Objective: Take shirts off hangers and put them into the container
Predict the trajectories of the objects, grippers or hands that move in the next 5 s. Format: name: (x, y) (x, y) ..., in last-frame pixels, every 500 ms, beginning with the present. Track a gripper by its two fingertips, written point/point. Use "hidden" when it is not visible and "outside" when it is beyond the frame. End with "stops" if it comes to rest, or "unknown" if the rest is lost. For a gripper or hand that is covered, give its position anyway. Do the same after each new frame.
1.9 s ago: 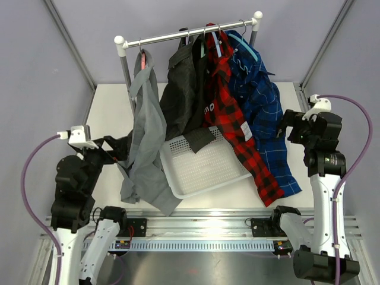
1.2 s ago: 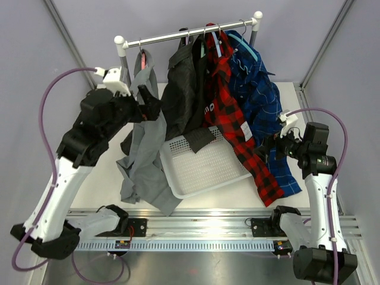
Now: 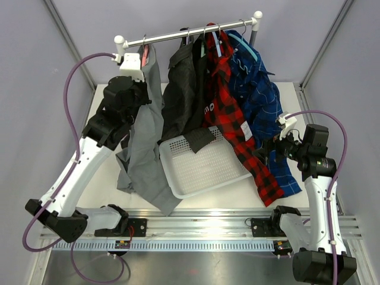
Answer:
grey shirt: (146, 142) (146, 142) (145, 147) (151, 155) (152, 155) (152, 157) (150, 159) (150, 159) (151, 160) (151, 162) (150, 163)
pink hanger: (142, 71) (139, 78) (139, 105) (157, 130) (163, 142) (166, 147) (163, 148) (160, 145) (158, 138) (156, 132) (158, 129)
robot's left gripper: (142, 83)/(145, 83) (140, 91)/(143, 91) (134, 126)/(137, 127) (147, 148)/(149, 150) (144, 157)/(146, 159) (146, 159)/(147, 161) (145, 161)/(146, 163) (142, 163)/(143, 165) (135, 157)/(137, 159) (124, 158)/(126, 160) (128, 160)/(130, 163)
robot's right gripper: (253, 152)/(268, 142) (253, 152)/(268, 142) (248, 156)/(259, 144) (208, 123)/(213, 107) (194, 115)/(200, 99) (168, 137)/(173, 116) (177, 124)/(179, 119) (185, 115)/(185, 115) (198, 109)/(198, 109) (197, 99)/(197, 99) (199, 101)/(199, 101)

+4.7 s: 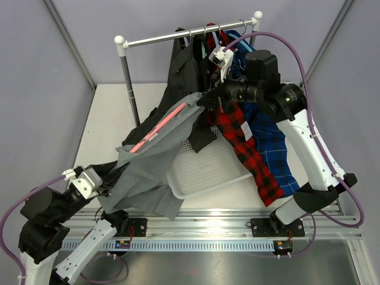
grey shirt: (150, 163) (151, 160) (150, 144) (152, 145) (155, 148) (155, 151) (148, 162) (144, 168) (144, 167) (150, 168) (154, 170)
pink hanger: (157, 131) (153, 126) (132, 113) (135, 112) (134, 119) (134, 123) (131, 117) (128, 107) (124, 101) (143, 108) (165, 123)
robot's left gripper: (125, 160)/(127, 162) (126, 160)/(128, 162) (112, 150)/(114, 152) (116, 148)/(117, 150) (106, 151)/(108, 152) (112, 154)/(113, 156) (102, 154)/(103, 155) (103, 143)/(105, 145) (98, 131)/(101, 131) (128, 131)/(130, 132) (142, 139)/(144, 141)
robot's right gripper: (201, 100)/(201, 100) (203, 98)/(203, 98) (209, 117)/(211, 97) (186, 97)/(191, 86) (200, 101)/(200, 101) (215, 101)/(215, 101) (193, 144)/(193, 144) (190, 133)/(190, 133) (163, 122)/(167, 116) (199, 141)/(195, 121) (207, 138)/(200, 115)

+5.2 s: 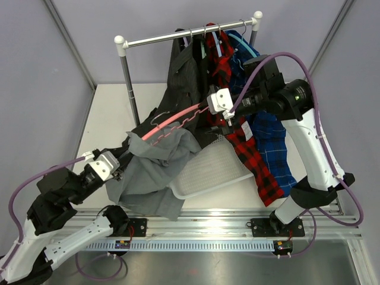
grey shirt: (153, 171) (153, 174) (156, 173) (159, 171) (161, 170) (161, 172) (160, 172) stops
pink hanger: (167, 128) (174, 139) (193, 137) (215, 133) (228, 130) (227, 131) (228, 133) (230, 135) (229, 136) (222, 134) (214, 132)
robot's left gripper: (138, 144)/(140, 147) (143, 152)/(145, 155) (153, 147)/(155, 149) (147, 128)/(163, 142) (152, 127)/(170, 140) (168, 129)/(182, 130) (179, 134)/(182, 134) (157, 134)/(157, 134) (139, 143)/(139, 143) (125, 145)/(147, 149) (136, 131)/(156, 145)
robot's right gripper: (205, 132)/(198, 108) (193, 140)/(185, 119) (195, 136)/(194, 134) (223, 119)/(223, 117) (235, 122)/(236, 120) (232, 123)/(232, 121) (230, 124)/(230, 122) (234, 127)/(234, 125) (238, 126)/(238, 124) (231, 120)/(232, 118) (225, 119)/(225, 117)

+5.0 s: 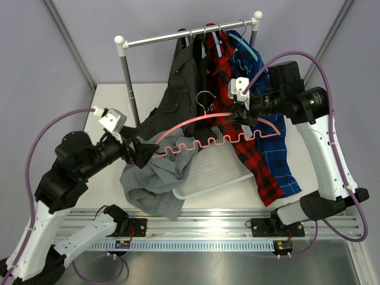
pink hanger: (214, 132) (211, 139) (207, 145) (205, 148) (198, 154) (181, 156) (157, 143) (126, 118) (135, 99) (135, 87) (133, 83)
robot's left gripper: (139, 130)/(159, 145) (165, 136)/(175, 151) (175, 150)/(178, 158) (176, 156)/(177, 158) (170, 163)/(170, 165) (158, 168)/(159, 170) (126, 157)/(127, 158) (112, 133)/(115, 134) (129, 106)/(132, 107) (132, 92)/(135, 92) (129, 88)/(132, 88)
robot's right gripper: (225, 119)/(225, 117) (221, 128)/(221, 126) (221, 131)/(221, 129) (220, 132)/(219, 130) (219, 136)/(218, 131) (223, 137)/(221, 118) (235, 124)/(240, 105) (235, 133)/(242, 119) (236, 145)/(241, 132) (237, 146)/(241, 132) (239, 146)/(243, 132)

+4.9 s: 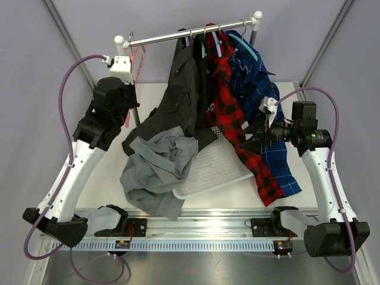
grey shirt: (158, 172) (158, 172) (158, 172) (158, 172) (159, 172) (161, 170) (157, 148) (158, 102) (180, 86) (207, 115) (201, 150)
pink hanger: (132, 81) (136, 88) (141, 83) (138, 86) (141, 80) (139, 86) (142, 83) hidden (139, 84) stops
robot's left gripper: (129, 88)/(132, 88) (127, 93)/(135, 93) (111, 109)/(136, 109) (136, 161)/(153, 156) (149, 168)/(161, 163) (154, 162)/(155, 162) (148, 118)/(148, 118) (141, 28)/(141, 29) (172, 4)/(172, 4) (207, 66)/(208, 66) (193, 122)/(194, 122)
robot's right gripper: (238, 146)/(243, 132) (239, 146)/(243, 132) (242, 145)/(246, 131) (244, 143)/(249, 130) (245, 142)/(251, 130) stops

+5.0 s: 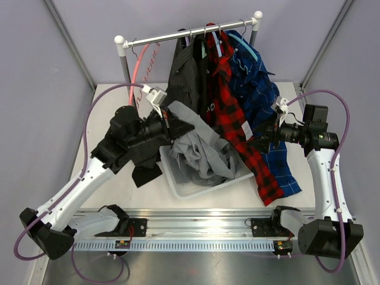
grey shirt: (201, 150) (201, 164) (200, 167) (199, 166) (199, 166) (199, 166) (199, 166) (199, 166) (200, 166) (201, 166) (203, 167)
dark pinstriped shirt: (171, 108) (171, 108) (171, 108) (171, 108) (171, 108) (171, 108) (173, 108) (174, 106) (175, 107) (178, 113) (183, 121)
lavender hanger: (188, 62) (188, 62) (188, 62) (188, 62) (188, 62) (188, 62) (187, 59) (189, 56) (187, 58) (184, 69) (186, 83)
robot's left gripper: (194, 125)/(194, 125) (195, 157)/(202, 162) (184, 142)/(198, 155) (146, 138)/(165, 151) (131, 148)/(152, 156) (132, 150)/(153, 157) (131, 151)/(152, 158) (131, 151)/(152, 158) (131, 152)/(152, 158) (136, 153)/(156, 159) (140, 151)/(158, 156)
robot's right gripper: (247, 143)/(253, 130) (248, 142)/(255, 130) (245, 133)/(251, 118) (202, 106)/(214, 92) (181, 75)/(201, 68) (183, 71)/(196, 67) (189, 69)/(191, 69) (190, 64)/(192, 63) (192, 69)/(194, 68) (197, 85)/(198, 84) (208, 94)/(209, 92)

